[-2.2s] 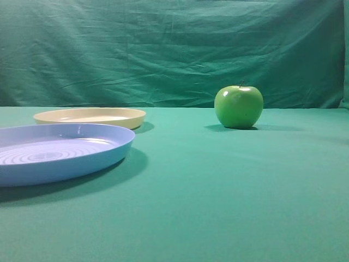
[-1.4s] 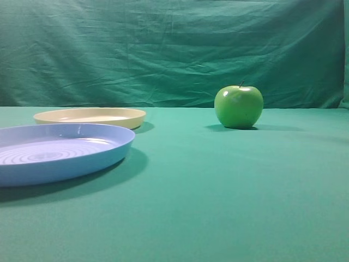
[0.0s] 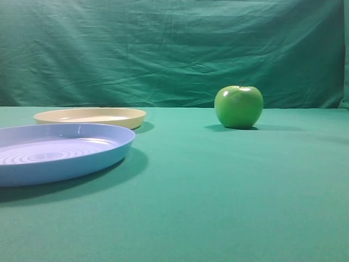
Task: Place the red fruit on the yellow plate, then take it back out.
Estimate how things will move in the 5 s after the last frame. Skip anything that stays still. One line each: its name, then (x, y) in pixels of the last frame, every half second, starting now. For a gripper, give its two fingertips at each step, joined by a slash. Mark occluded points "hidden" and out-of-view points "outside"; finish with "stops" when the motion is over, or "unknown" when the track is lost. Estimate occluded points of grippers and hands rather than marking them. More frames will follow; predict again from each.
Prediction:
red fruit: hidden hidden hidden hidden hidden hidden hidden (198, 14) (120, 64) (92, 105) (88, 108)
black robot gripper: outside outside outside outside outside outside outside (186, 17)/(206, 10) (109, 68)/(130, 62) (78, 111)/(107, 105) (63, 120)/(115, 113)

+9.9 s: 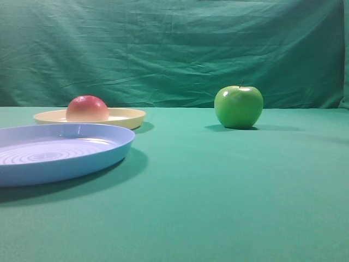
red fruit: (88, 108) (88, 108) (88, 108) (88, 108) (88, 108) (88, 108) (88, 108) (88, 108) (88, 108) (86, 107) (101, 57)
black robot gripper: outside outside outside outside outside outside (168, 16)/(216, 6) (121, 51)/(167, 45) (74, 87)/(119, 84) (74, 107)/(104, 102) (98, 61)/(117, 55)

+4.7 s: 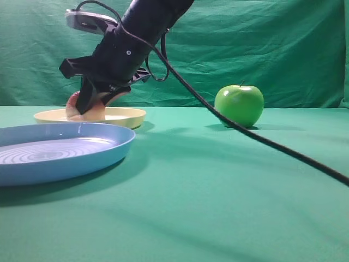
red fruit: (86, 106) (114, 18) hidden (329, 8) hidden hidden hidden hidden hidden hidden hidden
black robot gripper: (81, 114)/(101, 106) (111, 20)/(129, 15) outside outside outside outside outside outside outside outside outside

